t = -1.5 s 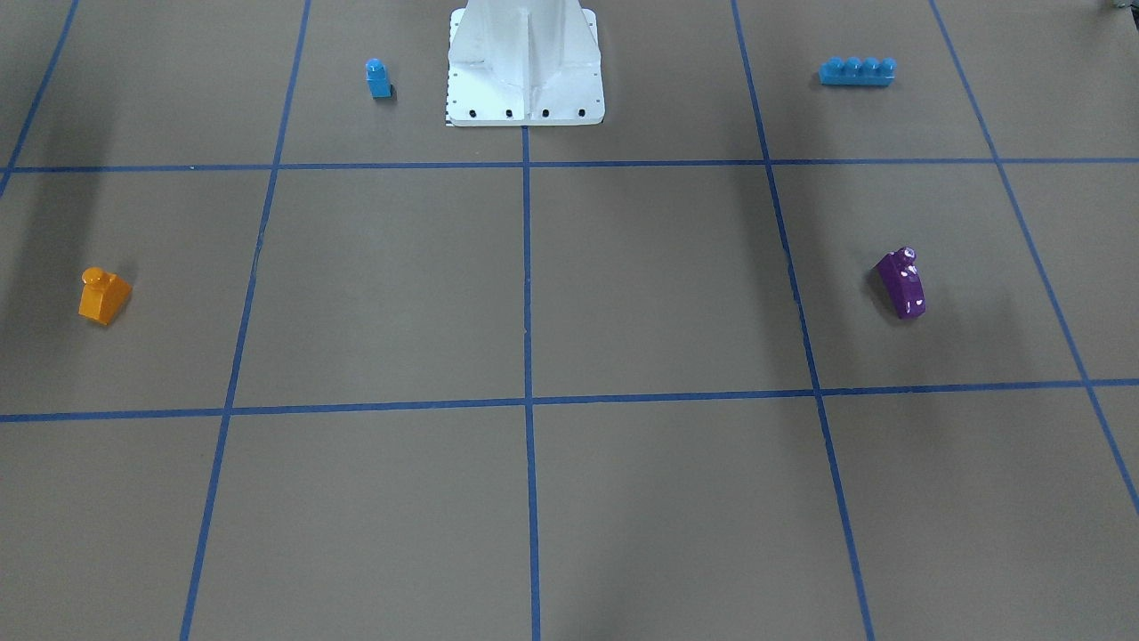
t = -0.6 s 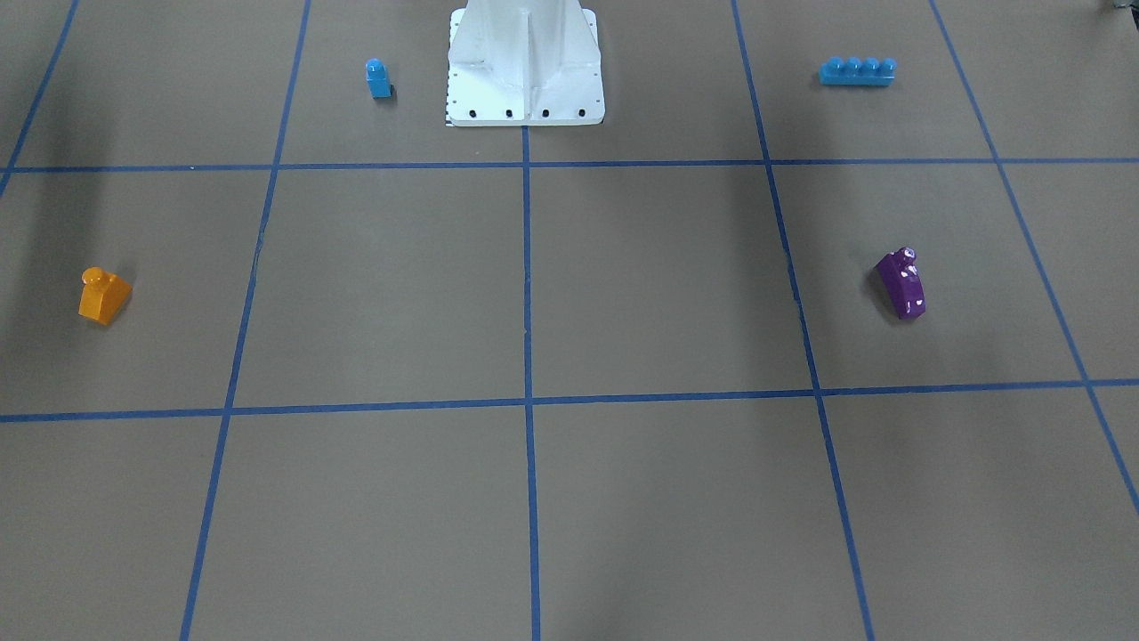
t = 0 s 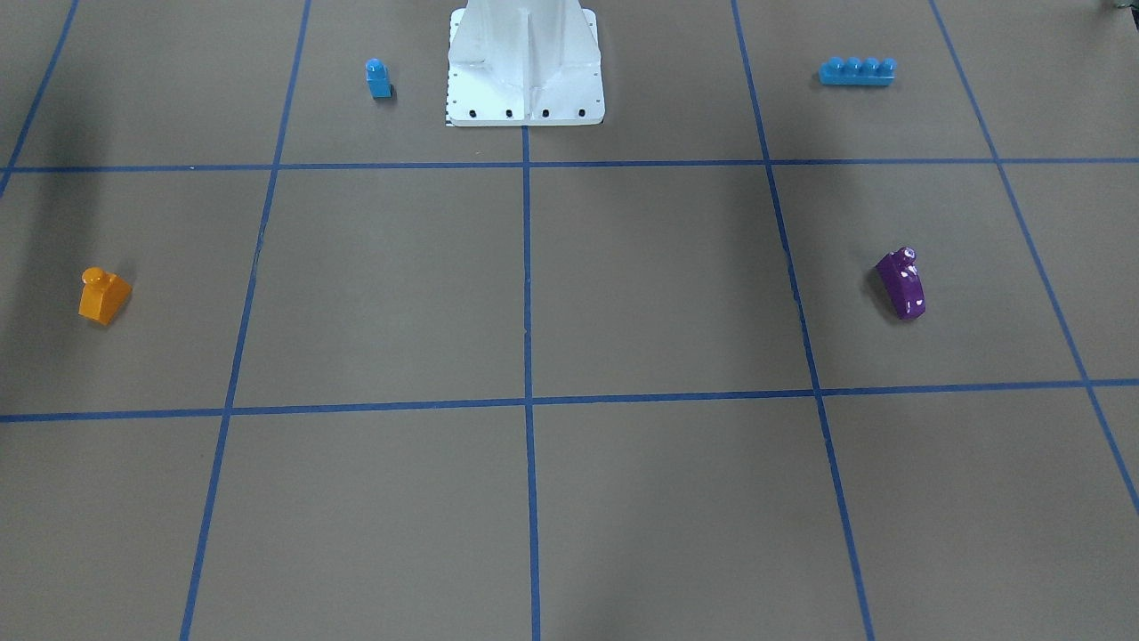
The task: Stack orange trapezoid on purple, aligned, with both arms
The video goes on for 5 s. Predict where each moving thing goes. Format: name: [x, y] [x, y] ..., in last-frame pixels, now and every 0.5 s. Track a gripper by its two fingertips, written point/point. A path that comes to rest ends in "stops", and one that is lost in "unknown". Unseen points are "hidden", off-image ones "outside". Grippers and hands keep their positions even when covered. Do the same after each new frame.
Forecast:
purple trapezoid block: [900, 285] [900, 285] [900, 285] [900, 285] [900, 285] [900, 285] [901, 285] [897, 287] [854, 303] [727, 298] [607, 293]
robot's left gripper: outside outside/[1095, 206] [1051, 245]/[991, 238] [960, 256]/[904, 256] [932, 275]/[878, 276] [922, 286]/[880, 287] [912, 287]/[888, 287] [908, 287]/[887, 287] [865, 303]/[843, 302] [726, 305]/[703, 302] [608, 291]/[584, 288]

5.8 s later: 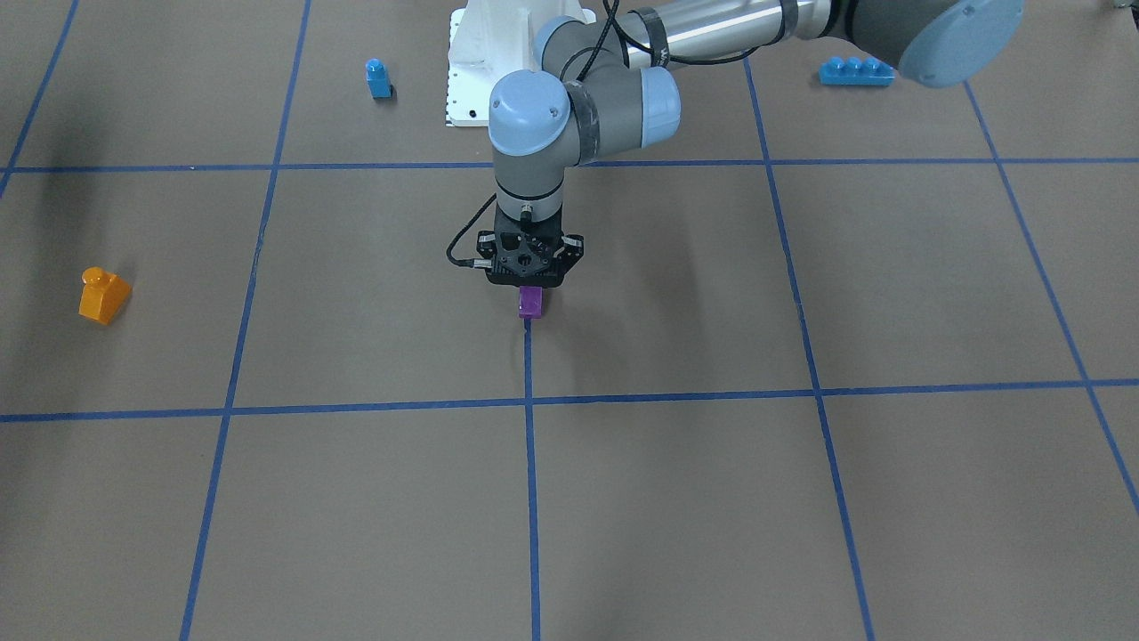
robot's left gripper: [539, 282]/[516, 280] [536, 282]/[513, 280] [536, 281]/[514, 279] [538, 280]/[512, 278] [551, 275]/[490, 270] [646, 260]/[582, 246] [867, 258]/[799, 229] [941, 260]/[869, 230] stops
robot's right gripper: outside outside outside outside outside outside [29, 260]/outside [99, 284]/[38, 279] [106, 286]/[53, 279] [107, 289]/[59, 283] [106, 290]/[75, 286]

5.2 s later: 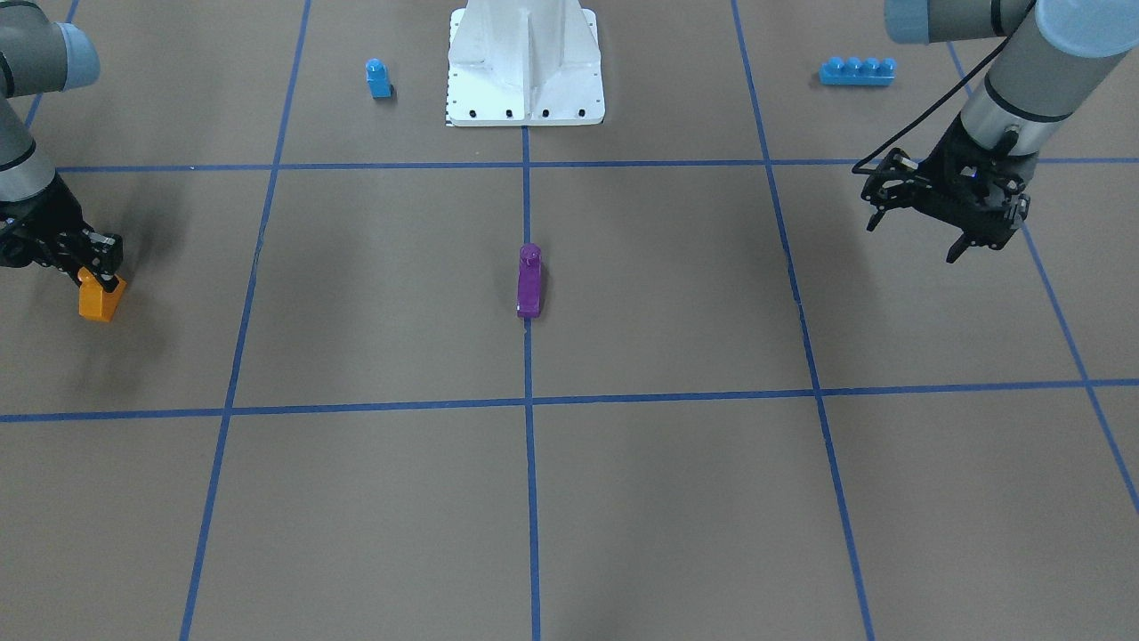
orange trapezoid block: [100, 296] [172, 303] [249, 307] [391, 272] [481, 252] [504, 253] [528, 255] stops
robot's left gripper: [943, 260]/[871, 229] [1034, 255]/[955, 234] outside/[1134, 207] outside outside outside stops
robot's right gripper: [105, 289]/[82, 287] [145, 289]/[121, 289] [258, 296]/[231, 297] [417, 257]/[392, 257] [534, 238]/[510, 237] [545, 246]/[522, 244] [539, 248]/[516, 245] stops

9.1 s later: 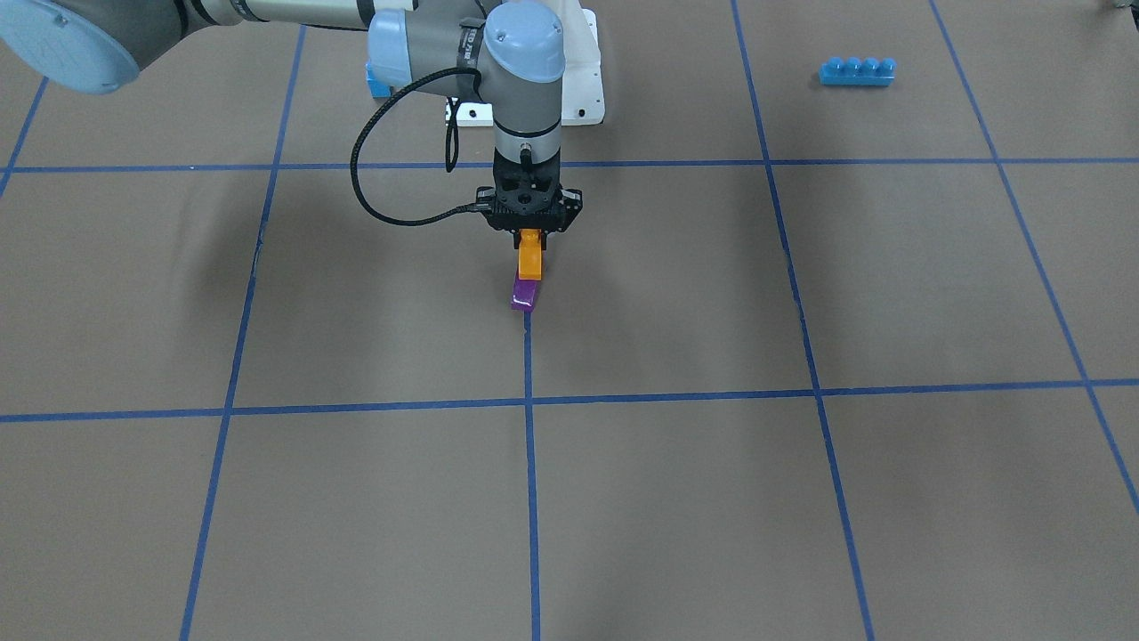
robot's right gripper: [538, 246]/[516, 246] [538, 247]/[516, 246] [555, 242]/[503, 242] [557, 224]/[494, 224] [480, 223]/[404, 227] [224, 284]/[128, 303] outside outside outside stops

